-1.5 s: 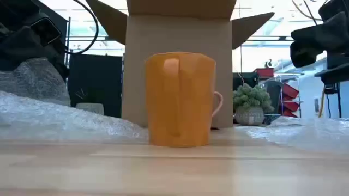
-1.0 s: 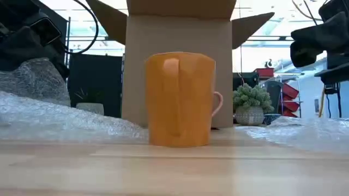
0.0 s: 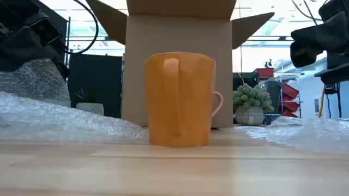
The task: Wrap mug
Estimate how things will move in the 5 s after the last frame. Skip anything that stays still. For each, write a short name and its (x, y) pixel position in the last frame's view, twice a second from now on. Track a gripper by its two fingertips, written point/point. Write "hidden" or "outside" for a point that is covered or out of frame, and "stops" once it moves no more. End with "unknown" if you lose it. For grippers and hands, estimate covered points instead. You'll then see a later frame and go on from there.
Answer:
cardboard box: (178, 63) (178, 63) (178, 63) (178, 63) (178, 63) (178, 63) (178, 63) (178, 63) (173, 63) (153, 63) (156, 62)
left gripper: (55, 90)/(35, 90) (55, 90)/(35, 90) (55, 90)/(35, 90) (55, 90)/(35, 90) (63, 81)/(45, 83) (82, 62)/(67, 69) (92, 62)/(82, 63) (94, 71)/(85, 72) (98, 66)/(92, 68) (106, 57)/(102, 59) (103, 44)/(101, 47)
right gripper: (291, 34)/(294, 38) (291, 34)/(294, 38) (291, 34)/(294, 38) (291, 34)/(294, 38) (292, 25)/(294, 29) (292, 8)/(295, 11) outside outside outside (232, 22)/(236, 25) (299, 61)/(307, 56)

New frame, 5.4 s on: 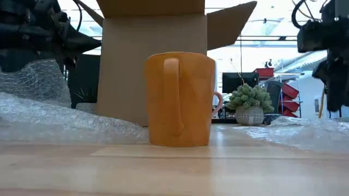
bubble wrap sheet: (303, 133) (303, 132) (300, 108) (298, 84) (299, 95) (302, 108) (302, 114) (300, 125) (300, 135) (300, 143) (300, 147)
pink mug: (195, 107) (195, 107) (195, 107) (195, 107) (195, 107) (195, 107) (195, 107) (195, 107) (195, 107) (195, 107) (216, 104)
right gripper: (331, 112)/(345, 108) (341, 121)/(348, 120) (338, 76)/(346, 78) (336, 31)/(345, 37) (327, 35)/(338, 40) (325, 50)/(337, 54) (319, 72)/(331, 75) (284, 106)/(297, 112) (240, 99)/(247, 102) (213, 97)/(216, 99) (233, 98)/(237, 101)

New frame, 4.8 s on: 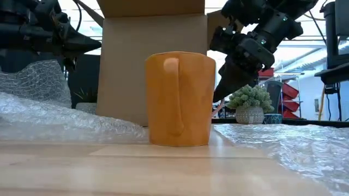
bubble wrap sheet: (300, 147) (299, 146) (299, 146) (299, 145) (299, 145) (299, 145) (299, 145) (299, 144) (300, 108) (285, 74) (283, 69)
pink mug: (196, 106) (246, 102) (297, 97) (308, 102) stops
left gripper: (102, 43)/(101, 46) (101, 41)/(100, 43) (99, 38)/(99, 41) (99, 35)/(99, 39) (99, 35)/(99, 39) (99, 35)/(99, 38) (99, 38)/(98, 41) (99, 40)/(98, 43) (99, 41)/(98, 44) (99, 42)/(98, 45) (98, 48)/(97, 52)
right gripper: (211, 100)/(214, 102) (267, 94)/(270, 98) (322, 87)/(327, 93) (335, 88)/(348, 96) outside outside outside outside outside (266, 7)/(271, 8) outside

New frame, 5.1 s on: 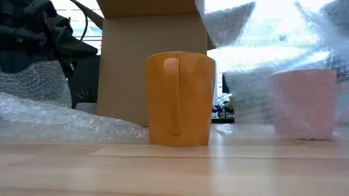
bubble wrap sheet: (284, 68) (287, 79) (290, 91) (292, 95) (292, 95) (291, 100) (291, 97) (288, 100) stops
left gripper: (98, 50)/(97, 53) (98, 46)/(97, 49) (99, 41)/(98, 44) (97, 27)/(96, 30) (95, 18)/(94, 21) (93, 19)/(92, 22) (92, 21)/(91, 24) (92, 21)/(91, 24) (92, 25)/(91, 28) (91, 29)/(90, 33) (91, 32)/(90, 35)
right gripper: outside outside (280, 61)/(287, 61) (283, 34)/(291, 34) (282, 48)/(292, 48) (278, 77)/(292, 78) (294, 55)/(305, 51) (286, 73)/(297, 75) (289, 78)/(300, 79) (293, 82)/(304, 84) (292, 89)/(304, 91)

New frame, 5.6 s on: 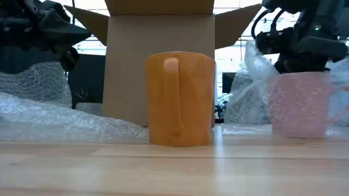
cardboard box: (161, 62) (161, 62) (166, 62) (173, 62) (184, 62) (180, 62) (175, 62) (173, 63) stops
bubble wrap sheet: (287, 96) (288, 95) (288, 94) (289, 94) (289, 94) (284, 94) (280, 94) (279, 94) (279, 95) stops
pink mug: (304, 105) (305, 104) (309, 103) (312, 103) (311, 103) (299, 102) (288, 101) (284, 100) stops
left gripper: (91, 32)/(90, 35) (92, 24)/(91, 27) (102, 10)/(100, 13) (112, 0)/(108, 2) outside outside (167, 32)/(165, 36) outside outside outside outside
right gripper: (286, 101)/(297, 103) (288, 99)/(301, 102) (292, 99)/(304, 101) (294, 99)/(305, 101) (293, 99)/(304, 101) (282, 96)/(291, 99) (270, 92)/(279, 96) (267, 92)/(275, 96) stops

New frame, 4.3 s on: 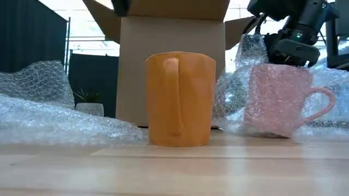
bubble wrap sheet: (279, 95) (279, 97) (279, 98) (280, 97) (284, 91) (285, 89) (284, 93) (283, 97) stops
pink mug: (284, 101) (285, 100) (285, 100) (285, 101) (283, 103) (283, 103) (285, 103) (287, 104) (288, 104) (288, 104) (292, 104)
left gripper: outside outside outside (268, 57)/(263, 60) (263, 65)/(258, 70) (263, 65)/(258, 70) (263, 66)/(258, 70) (262, 66)/(258, 71) (262, 66)/(258, 71) (262, 66)/(258, 71) (266, 58)/(262, 63)
right gripper: (266, 93)/(274, 97) (266, 92)/(274, 96) (266, 91)/(274, 95) (266, 84)/(273, 87) (268, 68)/(272, 66) (268, 64)/(271, 62) (269, 65)/(276, 64) (270, 68)/(281, 67) (268, 61)/(276, 60) (267, 67)/(275, 68) (277, 91)/(287, 94)

